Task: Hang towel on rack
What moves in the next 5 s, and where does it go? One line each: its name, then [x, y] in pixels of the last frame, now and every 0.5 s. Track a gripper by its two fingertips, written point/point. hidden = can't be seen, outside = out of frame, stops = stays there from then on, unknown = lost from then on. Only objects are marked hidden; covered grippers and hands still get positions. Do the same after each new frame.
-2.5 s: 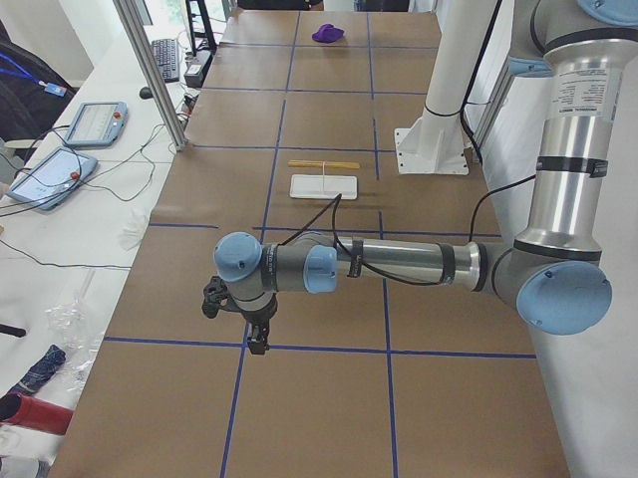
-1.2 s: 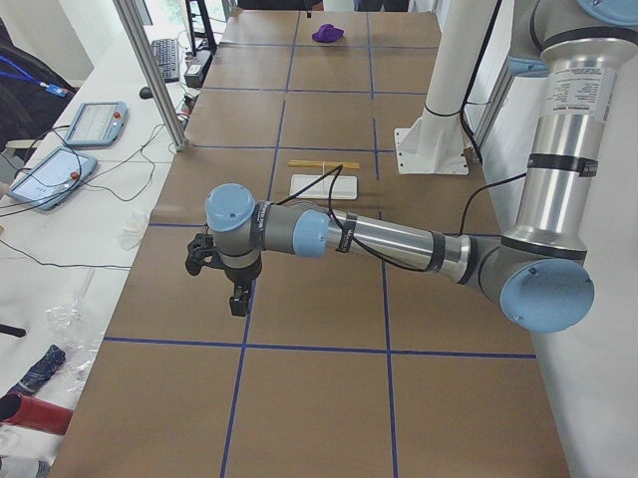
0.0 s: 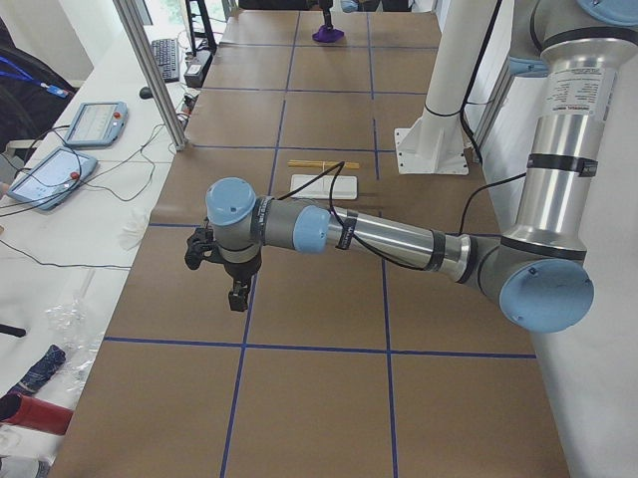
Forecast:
purple towel: [327, 34] [322, 32] [317, 30] [308, 24] [288, 5] [270, 21] [274, 56] [282, 77] [291, 90] hidden hidden
robot's left gripper: [244, 307]/[253, 273] [243, 306]/[253, 273] [242, 301]/[252, 268] [234, 284]/[243, 252] [230, 254]/[238, 224] [230, 229]/[238, 200] [235, 199]/[244, 173] [259, 150]/[263, 124] [277, 128]/[275, 101] [291, 104]/[284, 77] [291, 99]/[284, 74]
robot's right gripper: [330, 36]/[327, 28] [330, 38]/[329, 33] [328, 36]/[327, 35] [310, 16]/[310, 15] outside [272, 10]/[272, 10] [276, 45]/[275, 45] [293, 76]/[292, 75] [299, 85]/[298, 84] stops

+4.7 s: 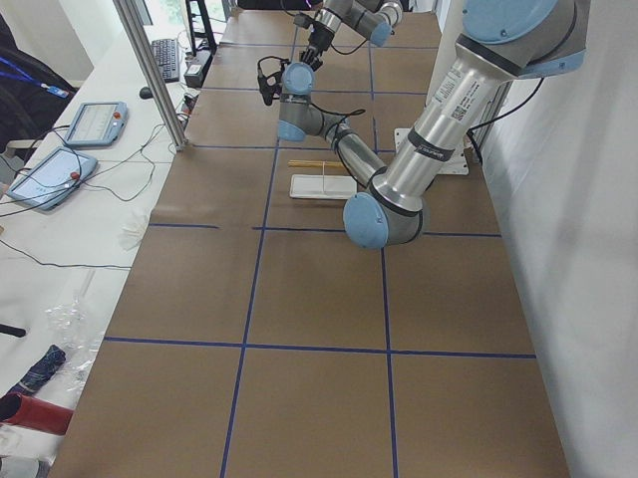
purple towel: hidden hidden hidden hidden hidden [290, 103] [299, 111] [310, 122] [317, 134] [313, 148] [309, 161]
robot's left gripper: [292, 100]/[285, 74] [291, 99]/[284, 74] [288, 89]/[287, 84] [287, 87]/[287, 86] [287, 87]/[287, 86] [287, 86]/[287, 85] [292, 83]/[291, 83] [306, 99]/[306, 98] [313, 120]/[313, 119] [308, 139]/[308, 139] [305, 167]/[305, 166]
robot's right gripper: [299, 85]/[299, 84] [301, 84]/[301, 84] [302, 84]/[301, 84] [308, 84]/[300, 80] [311, 82]/[300, 76] [316, 74]/[305, 68] [305, 56]/[299, 50] [298, 41]/[295, 31] [303, 28]/[298, 16] stops

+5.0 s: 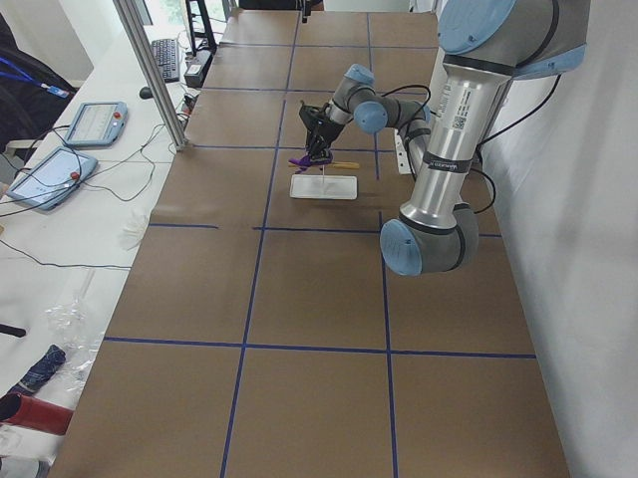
robot's left gripper: [305, 165]/[305, 165] [306, 175]/[305, 174] [307, 177]/[305, 172] [312, 179]/[303, 162] [301, 174]/[296, 157] [274, 174]/[276, 157] [248, 194]/[262, 179] [232, 278]/[251, 254] [255, 324]/[268, 292] [269, 350]/[278, 315] [270, 350]/[275, 315]
robot's right gripper: [305, 25]/[300, 14] [305, 25]/[300, 14] [305, 25]/[300, 14] [305, 25]/[300, 14] [305, 26]/[300, 14] [305, 20]/[302, 8] [306, 8]/outside [311, 1]/outside [314, 3]/outside [317, 7]/outside [318, 6]/outside

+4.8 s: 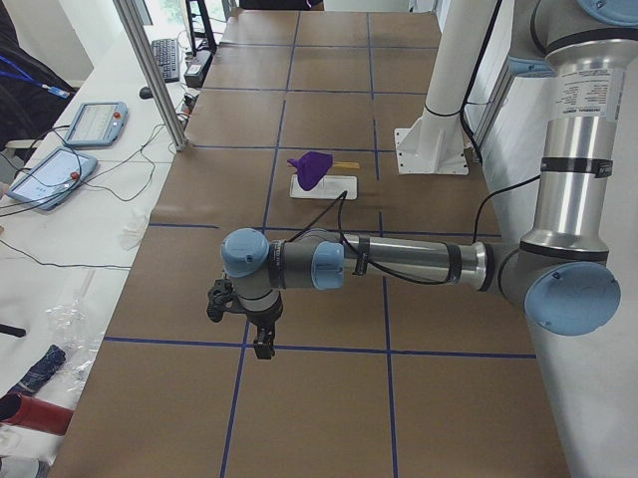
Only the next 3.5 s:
robot's left gripper: [270, 353]/[277, 318] [270, 346]/[275, 310] [268, 343]/[273, 308] [267, 342]/[272, 307] [266, 341]/[272, 306] [265, 340]/[269, 305] stops

